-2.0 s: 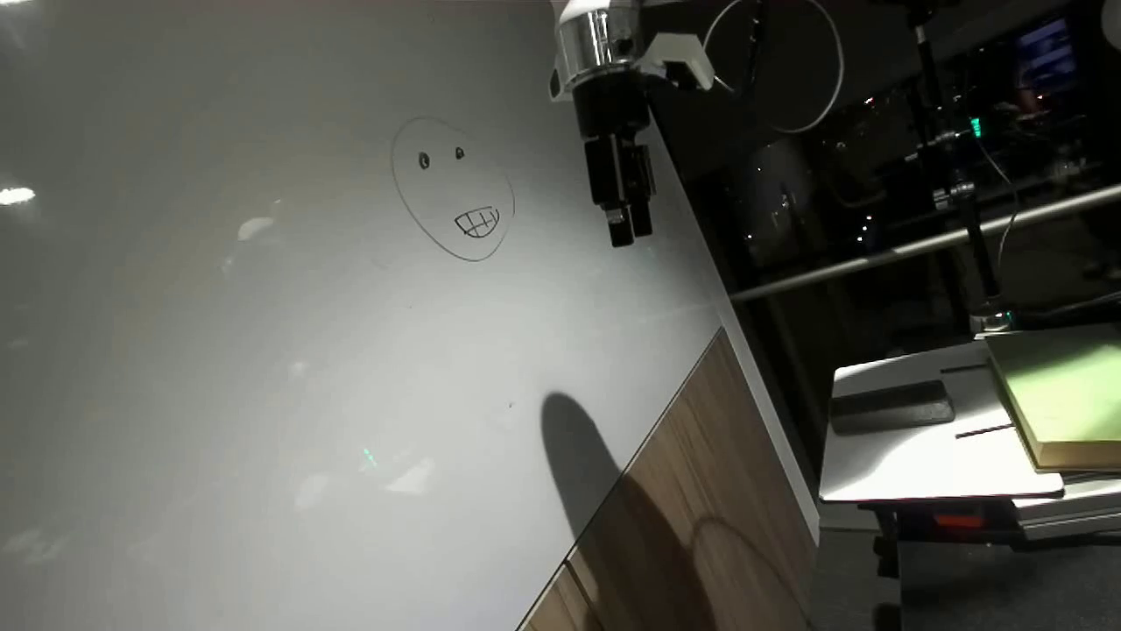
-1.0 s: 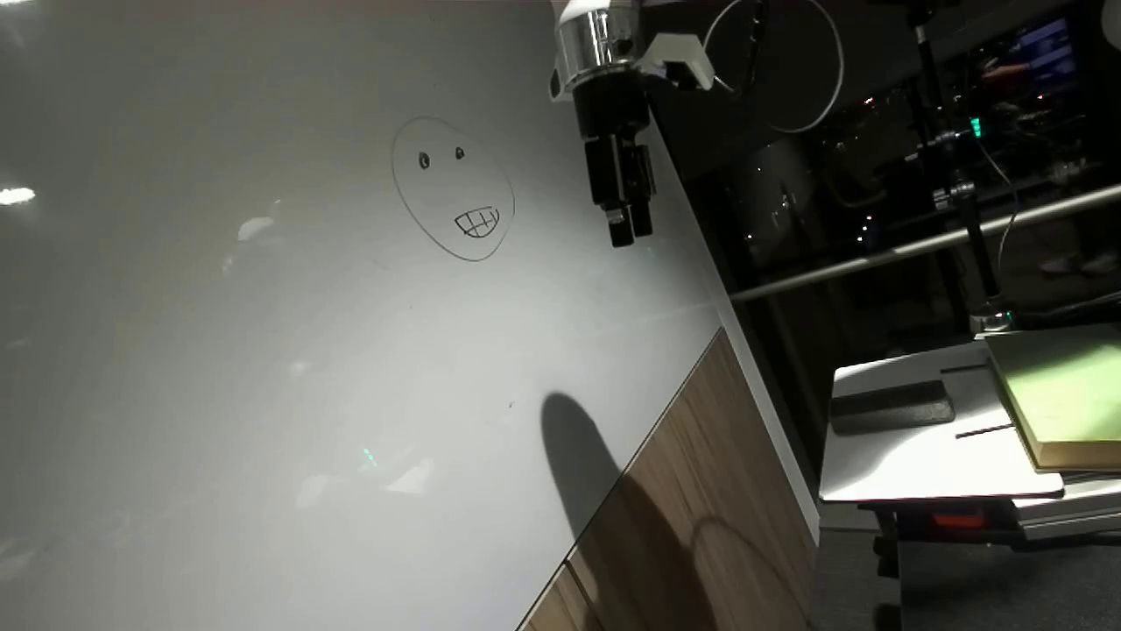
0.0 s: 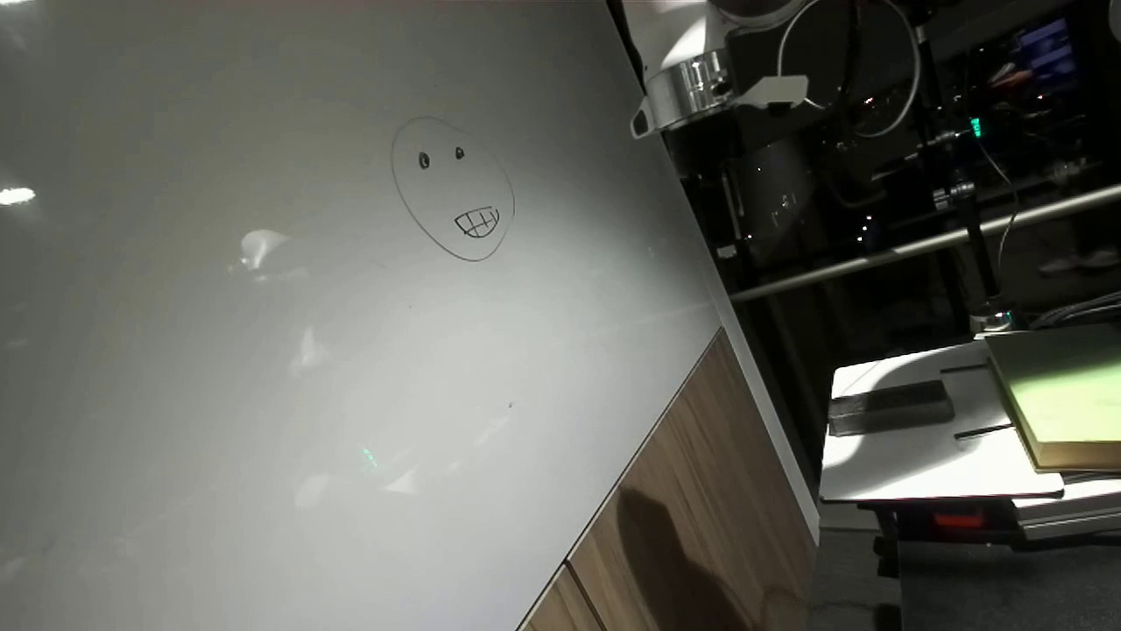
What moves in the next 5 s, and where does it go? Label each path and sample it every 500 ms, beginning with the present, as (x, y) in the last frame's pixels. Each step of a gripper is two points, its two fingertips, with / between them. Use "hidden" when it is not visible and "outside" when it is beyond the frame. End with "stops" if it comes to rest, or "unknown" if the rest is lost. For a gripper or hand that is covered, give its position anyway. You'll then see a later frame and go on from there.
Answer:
gripper: (735, 254)/(732, 273) (781, 287)/(783, 314) (809, 326)/(812, 358) (821, 331)/(821, 364) (838, 332)/(841, 366) (860, 357)/(870, 393) (880, 393)/(896, 433) (831, 362)/(839, 401) (834, 356)/(839, 394) (849, 369)/(857, 408) (870, 376)/(878, 416)

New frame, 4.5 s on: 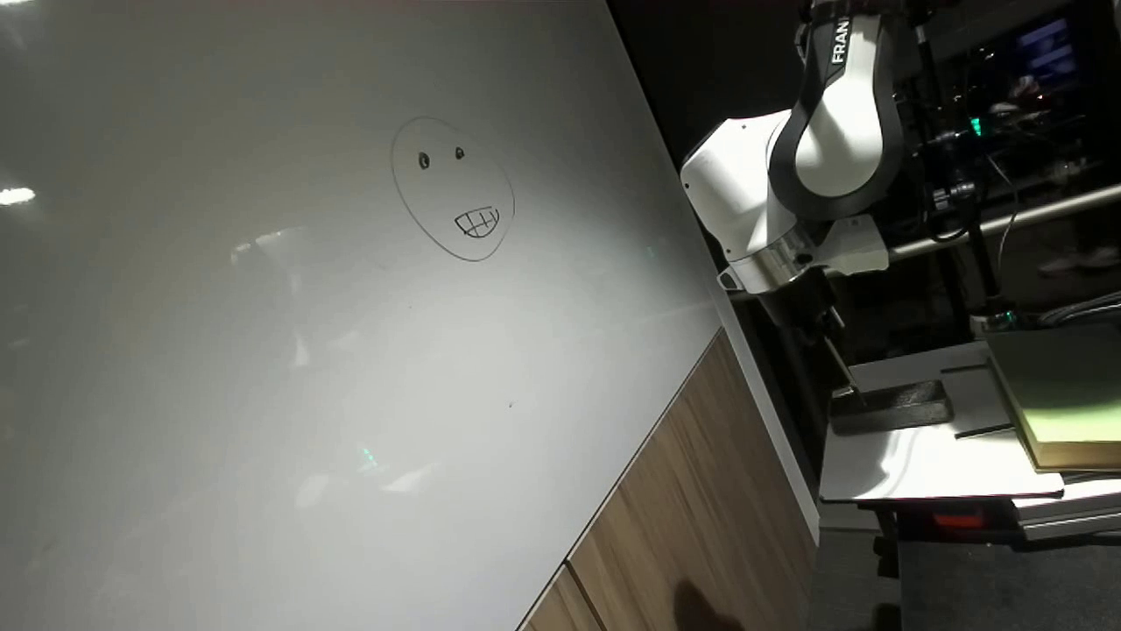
black whiteboard eraser: (892, 408) (889, 407) (887, 405) (822, 379) (715, 336) (604, 295) (489, 256) (458, 233) (461, 228) (508, 229) (560, 227)
gripper: (850, 370)/(858, 408) (871, 377)/(880, 416) (893, 395)/(900, 420) (861, 384)/(865, 406) (742, 322)/(738, 339) (607, 303)/(596, 318) (502, 246)/(484, 259) (466, 222)/(445, 234) (472, 223)/(452, 236) (517, 223)/(500, 238) (572, 220)/(557, 234)

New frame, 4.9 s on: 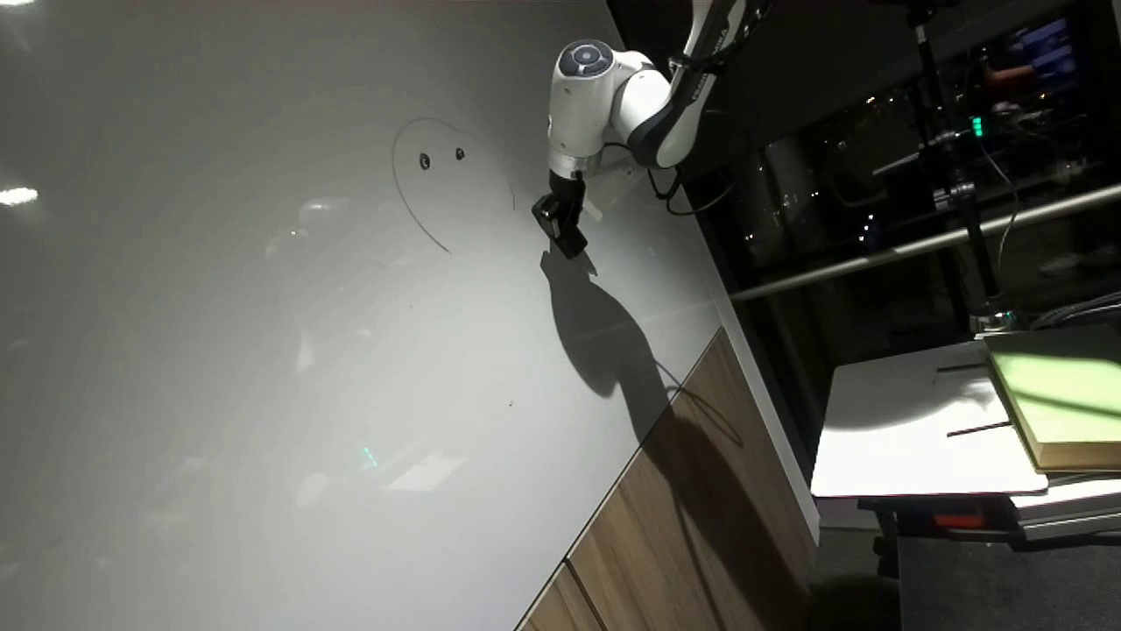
black whiteboard eraser: (559, 228) (565, 224) (571, 221) (570, 221) (569, 221) (569, 221) (569, 221) (569, 221) (569, 221) (569, 221) (565, 192)
gripper: (567, 222)/(553, 237) (580, 217)/(564, 230) (580, 218)/(563, 230) (578, 218)/(564, 231) (577, 219)/(564, 231) (577, 218)/(565, 231) (577, 218)/(565, 231) (577, 219)/(566, 230) (577, 219)/(566, 230) (577, 219)/(567, 230) (572, 199)/(562, 209)

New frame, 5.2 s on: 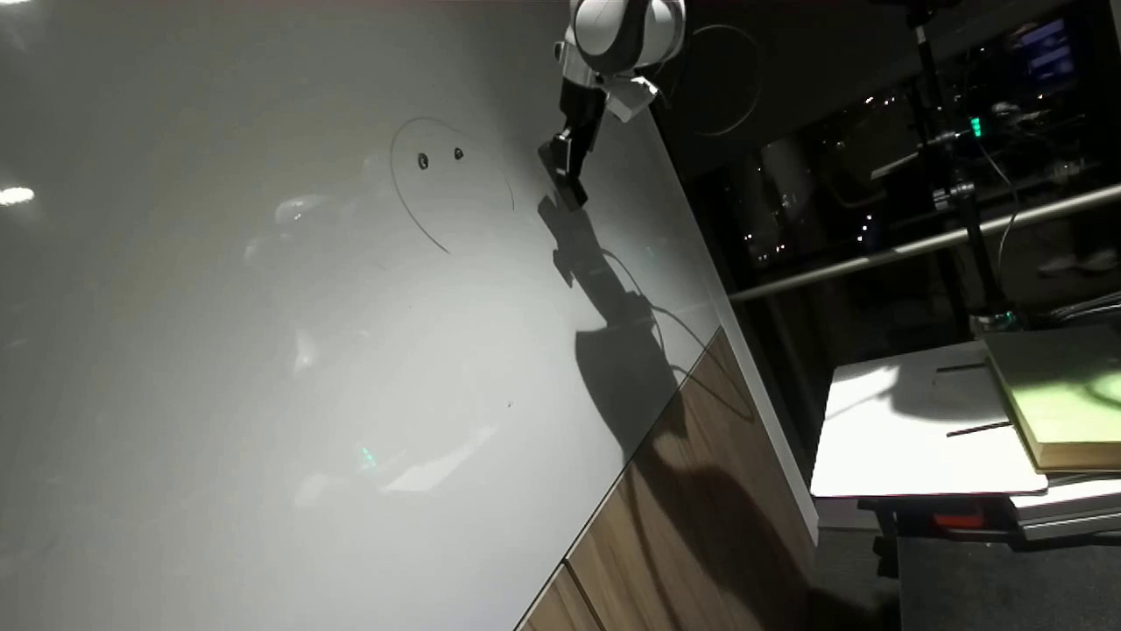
black whiteboard eraser: (562, 175) (554, 95) (518, 105) (483, 139) (431, 136) (378, 133) (363, 132) (405, 132) (447, 133) (528, 139) (510, 151)
gripper: (572, 173)/(561, 183) (570, 99)/(557, 106) (532, 108)/(519, 117) (512, 144)/(500, 156) (497, 150)/(484, 164) (436, 125)/(419, 138) (375, 147)/(354, 159) (384, 150)/(364, 162) (464, 133)/(449, 147) (544, 136)/(531, 150) (525, 149)/(511, 162)

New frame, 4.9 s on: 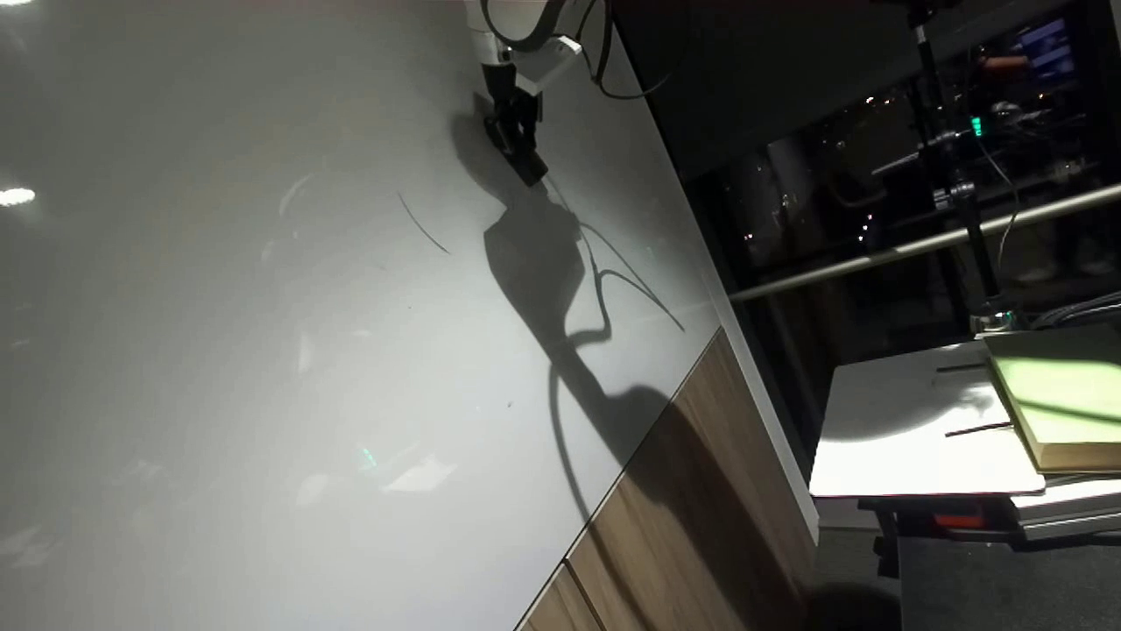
black whiteboard eraser: (515, 149) (481, 165) (456, 186) (431, 207) (433, 216) (490, 199) (529, 192) (530, 200) (519, 206) (464, 226) (470, 252)
gripper: (530, 146)/(516, 160) (497, 165)/(482, 178) (418, 194)/(398, 207) (414, 213)/(394, 227) (451, 212)/(434, 227) (516, 188)/(502, 203) (541, 185)/(529, 201) (539, 194)/(526, 209) (537, 200)/(524, 214) (459, 217)/(443, 232) (467, 239)/(453, 256)

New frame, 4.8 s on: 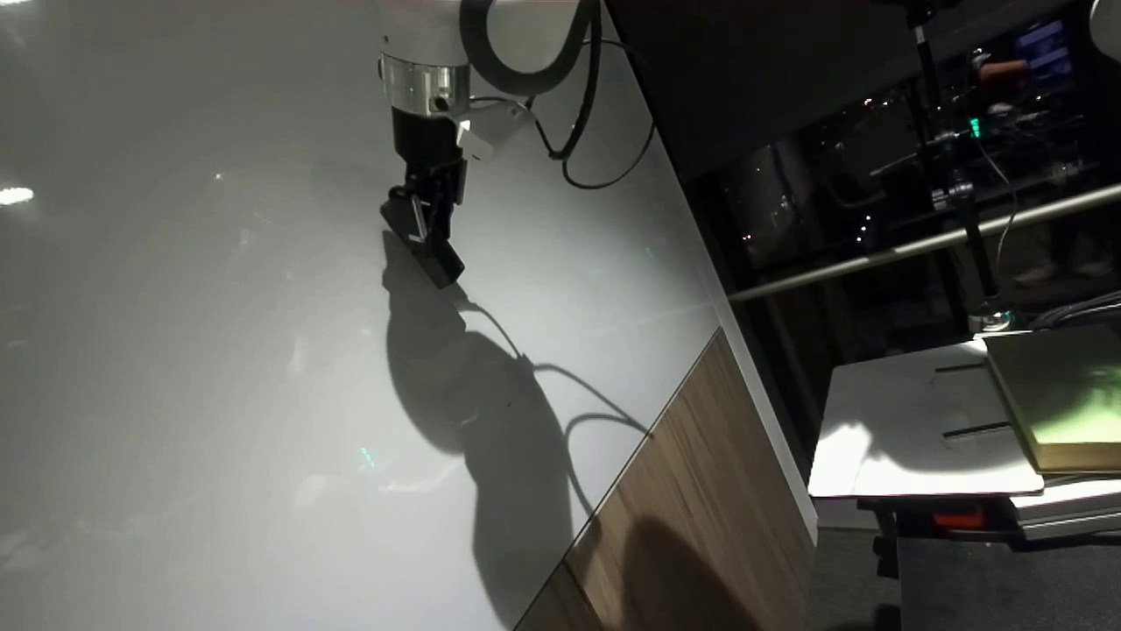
black whiteboard eraser: (422, 242) (543, 268) (664, 293) (769, 316) (816, 330) (831, 353) (844, 374) (849, 388) (839, 421) stops
gripper: (440, 232)/(423, 248) (547, 243)/(539, 262) (697, 277)/(700, 299) (780, 302)/(786, 324) (821, 312)/(827, 334) (840, 336)/(842, 359) (854, 360)/(855, 383) (857, 376)/(859, 400) (846, 369)/(850, 408) (838, 368)/(840, 411) (818, 369)/(823, 403)

